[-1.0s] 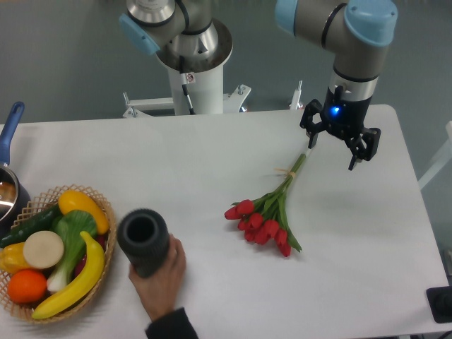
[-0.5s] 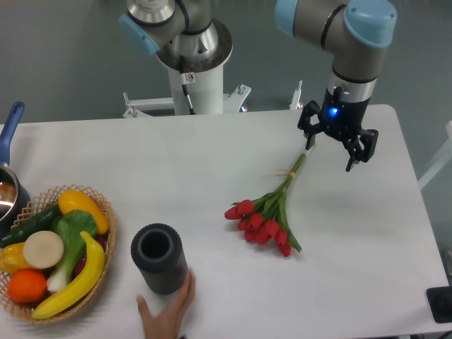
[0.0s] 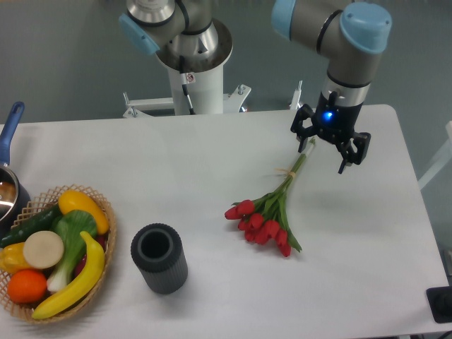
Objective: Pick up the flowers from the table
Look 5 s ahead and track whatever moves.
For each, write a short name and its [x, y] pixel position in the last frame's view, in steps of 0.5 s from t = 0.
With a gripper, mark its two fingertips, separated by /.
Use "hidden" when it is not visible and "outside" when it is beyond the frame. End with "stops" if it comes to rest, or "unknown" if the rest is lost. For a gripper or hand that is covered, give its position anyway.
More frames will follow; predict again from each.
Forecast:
gripper: [341, 170]/[304, 150] [325, 176]/[288, 158] [308, 190]/[275, 170] [295, 194]/[264, 174] [293, 201]/[262, 182] [296, 201]/[266, 182] [294, 205]/[264, 186] [293, 207]/[263, 188] [283, 207]/[264, 194] [281, 204]/[269, 196] [287, 199]/[274, 191]

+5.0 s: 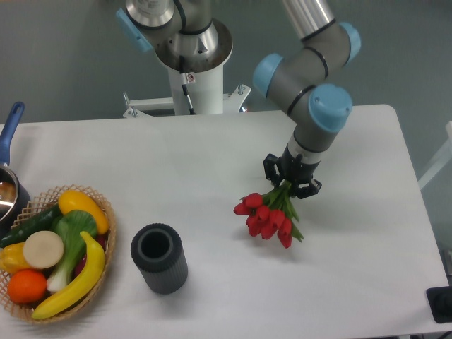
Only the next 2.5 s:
red tulip bouquet: [276, 205] [282, 194] [268, 172] [243, 156] [230, 154] [231, 153]
gripper: [287, 199]/[274, 191] [296, 191]/[280, 184] [280, 178]/[260, 171] [247, 173]/[226, 162] [234, 181]/[214, 169] [234, 180]/[213, 167]

